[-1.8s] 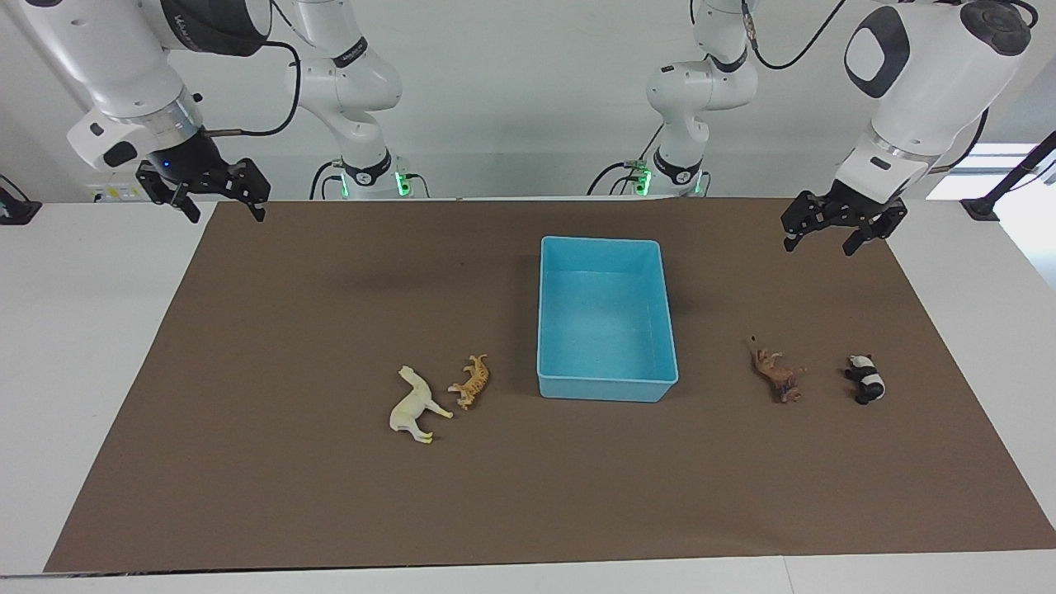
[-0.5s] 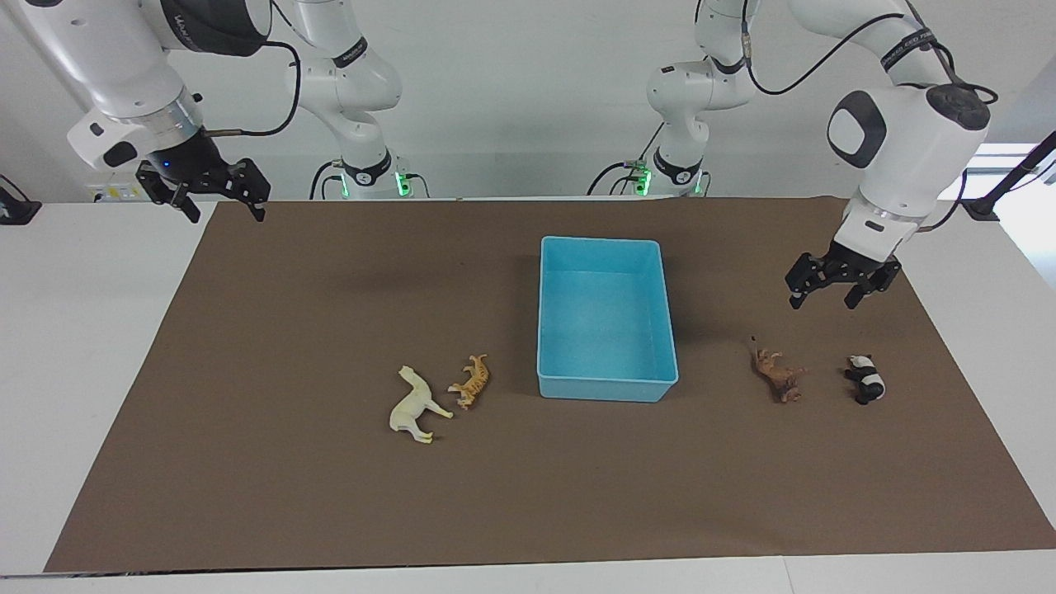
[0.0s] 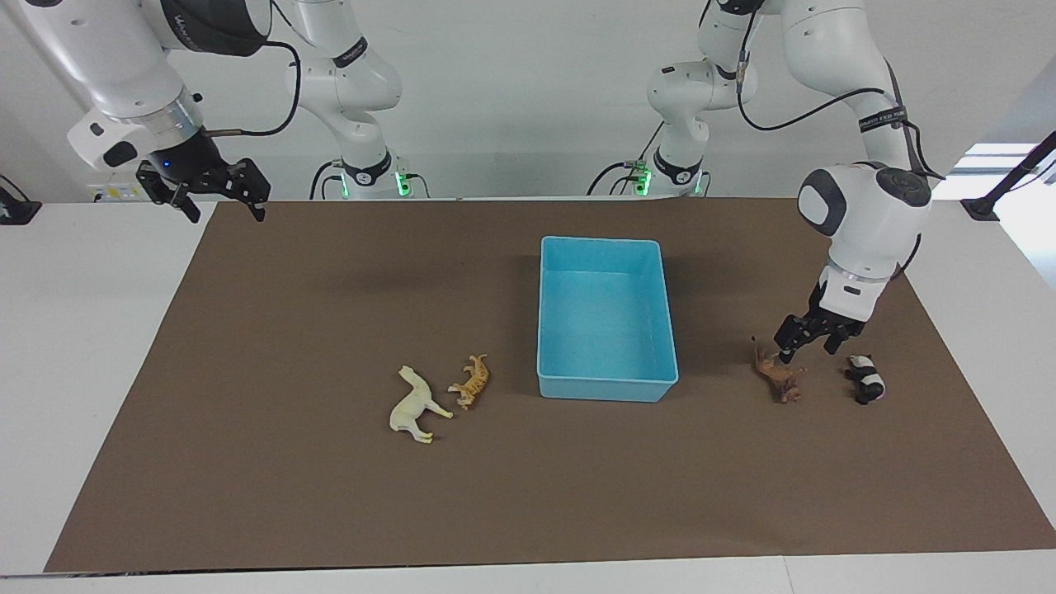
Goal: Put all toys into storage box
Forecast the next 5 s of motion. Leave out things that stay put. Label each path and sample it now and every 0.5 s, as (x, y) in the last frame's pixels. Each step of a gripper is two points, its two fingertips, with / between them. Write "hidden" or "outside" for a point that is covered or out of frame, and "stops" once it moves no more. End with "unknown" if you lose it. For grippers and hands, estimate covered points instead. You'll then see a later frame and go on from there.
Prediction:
brown toy lion: (777, 373) (777, 373) (780, 374) (788, 376) (787, 364) (698, 334) (646, 334) (632, 338) stops
cream toy llama: (414, 406) (414, 406) (414, 406) (414, 406) (414, 406) (414, 406) (413, 407) (406, 409) (424, 390) (569, 326) (639, 318)
robot's left gripper: (788, 362)/(830, 352) (766, 373)/(803, 361) (762, 375)/(798, 363) (773, 376)/(785, 372) (770, 364)/(784, 359) (643, 324)/(658, 319) (606, 311)/(637, 301) (685, 311)/(730, 301) (818, 335)/(871, 334) (866, 373)/(921, 376) (859, 386)/(911, 389)
robot's right gripper: (199, 218)/(259, 217) (203, 217)/(263, 216) (240, 246)/(300, 245) (313, 350)/(369, 351) (371, 395)/(423, 397) (380, 394)/(427, 404) (384, 401)/(428, 411) (390, 411)/(415, 418) (396, 394)/(416, 399) (564, 327)/(583, 332) (631, 288)/(666, 300)

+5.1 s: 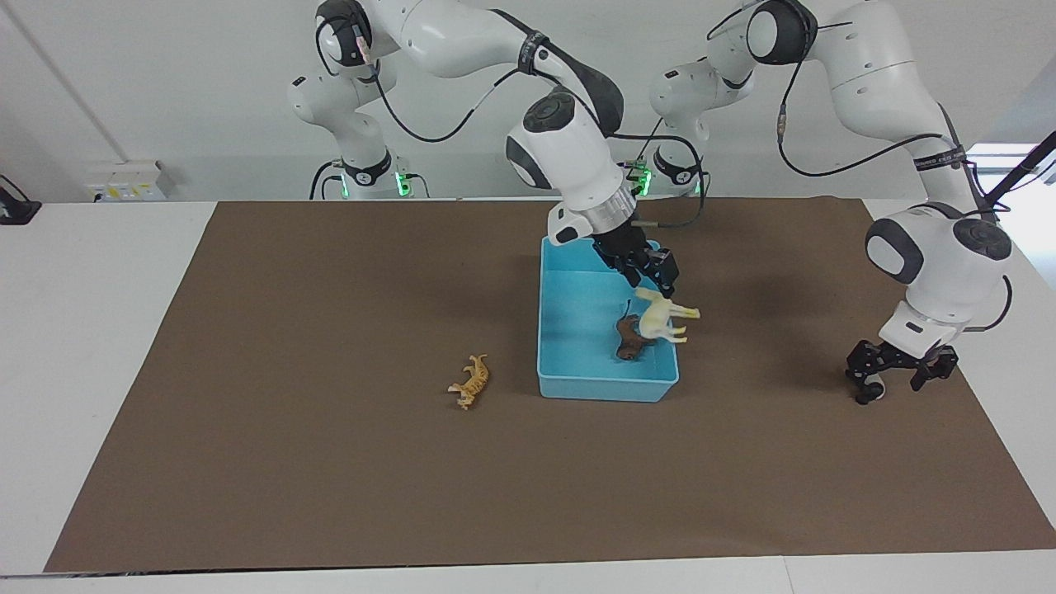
cream toy llama: (660, 315) (578, 321) stops
toy panda: (865, 378) (865, 378) (825, 360) (721, 334) (604, 302) (571, 285) (574, 271) stops
orange toy tiger: (472, 383) (472, 383) (472, 383) (471, 384) (470, 384) (470, 385) (471, 385) (487, 368) (550, 327) (624, 309) (611, 334)
robot's left gripper: (853, 387)/(903, 390) (858, 391)/(881, 392) (823, 376)/(842, 375) (662, 316)/(682, 312) (627, 316)/(663, 308) (711, 273)/(758, 265) (771, 226)/(823, 227) (770, 230)/(823, 231) (770, 234)/(824, 237) (777, 238)/(832, 242) (781, 238)/(838, 241)
robot's right gripper: (617, 293)/(657, 309) (513, 340)/(557, 354) (457, 349)/(498, 367) (444, 353)/(480, 374) (447, 369)/(480, 390) (459, 371)/(493, 391) (465, 378)/(487, 391) (466, 359)/(488, 370) (571, 308)/(593, 317) (599, 289)/(637, 305) (502, 331)/(545, 345)

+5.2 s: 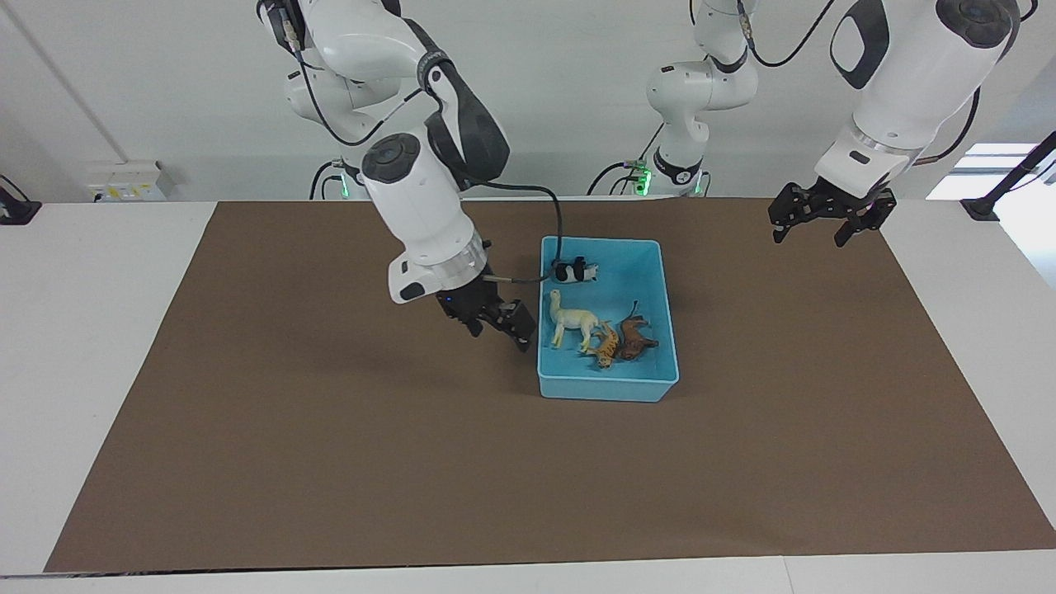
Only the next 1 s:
robot's right gripper: (445, 335)/(492, 345) (262, 302)/(320, 303) (215, 260)/(274, 262)

